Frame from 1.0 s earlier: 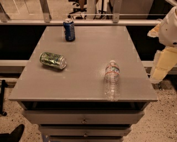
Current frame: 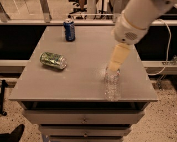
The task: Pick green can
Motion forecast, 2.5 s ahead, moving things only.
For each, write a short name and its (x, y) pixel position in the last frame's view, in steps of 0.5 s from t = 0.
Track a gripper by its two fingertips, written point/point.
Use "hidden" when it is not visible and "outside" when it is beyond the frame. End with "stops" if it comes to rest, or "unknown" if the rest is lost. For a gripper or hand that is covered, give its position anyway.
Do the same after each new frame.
robot gripper: (110, 74)/(113, 33) (73, 75)/(79, 36) (53, 76)/(62, 40) (41, 76)/(51, 43) (39, 76)/(50, 46) (45, 70)/(51, 53)

